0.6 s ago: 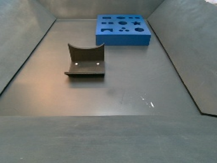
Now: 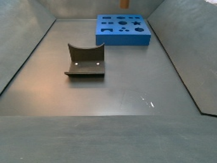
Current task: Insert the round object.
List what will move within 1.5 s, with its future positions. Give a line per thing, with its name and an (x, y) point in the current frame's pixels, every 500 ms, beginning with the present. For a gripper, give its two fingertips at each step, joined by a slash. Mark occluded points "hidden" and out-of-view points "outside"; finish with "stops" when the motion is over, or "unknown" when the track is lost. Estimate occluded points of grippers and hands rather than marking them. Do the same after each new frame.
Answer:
brown cylindrical peg: (125, 1) (127, 5) (124, 12) (124, 16)
robot gripper: outside outside (119, 8)/(131, 9) (119, 14)/(130, 14)

